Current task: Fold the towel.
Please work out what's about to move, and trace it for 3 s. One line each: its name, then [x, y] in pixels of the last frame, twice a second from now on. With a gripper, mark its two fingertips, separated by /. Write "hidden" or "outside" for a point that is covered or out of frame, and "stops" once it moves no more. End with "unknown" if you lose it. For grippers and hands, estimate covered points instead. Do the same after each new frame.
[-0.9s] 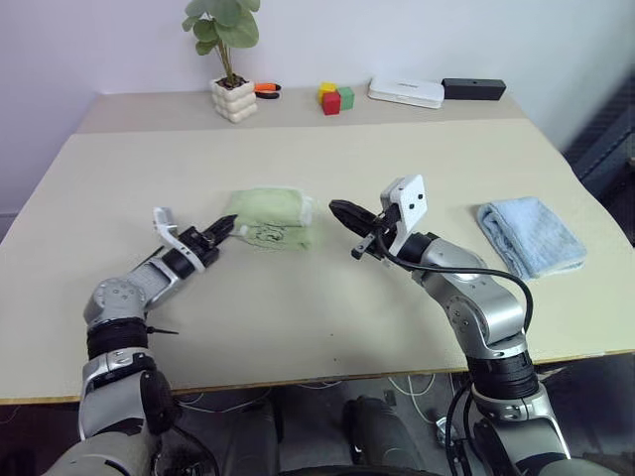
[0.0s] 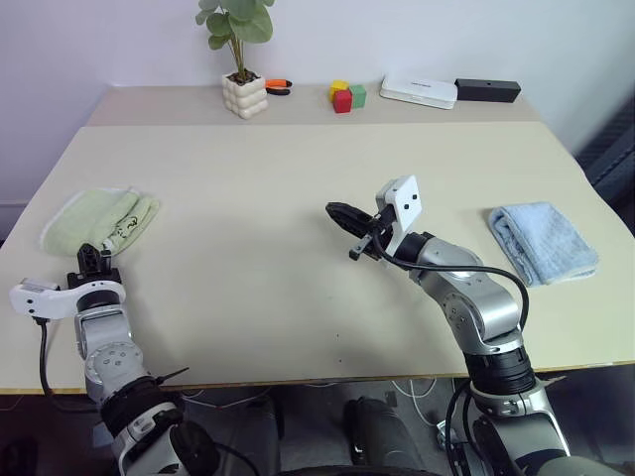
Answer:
light green towel: [100, 222] [121, 220] [132, 221] [134, 223] [125, 225] [115, 229] [115, 229]
left gripper: [85, 244]/[90, 246] [123, 238]/[127, 240] [159, 232]/[163, 234] [228, 216]/[236, 223] [265, 198]/[291, 218] [243, 173]/[264, 207] [209, 184]/[226, 221]
right gripper: [328, 203]/[326, 208] [326, 201]/[324, 206] [326, 202]/[323, 206] [334, 199]/[332, 203] [382, 185]/[374, 197] [412, 195]/[382, 232] [411, 209]/[387, 243]

